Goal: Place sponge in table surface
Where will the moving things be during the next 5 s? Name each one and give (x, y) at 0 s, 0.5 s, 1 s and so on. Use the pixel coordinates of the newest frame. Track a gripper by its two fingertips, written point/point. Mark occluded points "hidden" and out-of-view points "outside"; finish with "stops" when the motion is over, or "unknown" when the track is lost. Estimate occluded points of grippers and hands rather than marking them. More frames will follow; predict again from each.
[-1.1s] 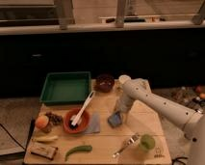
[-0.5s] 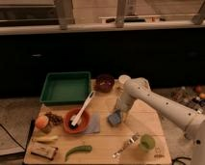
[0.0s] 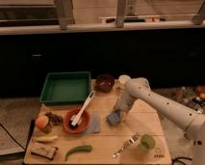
robot's right gripper: (121, 121)/(110, 110) (123, 123)/(109, 108) (123, 123)/(109, 108) (125, 122)/(111, 107) (127, 121)/(113, 105) stops

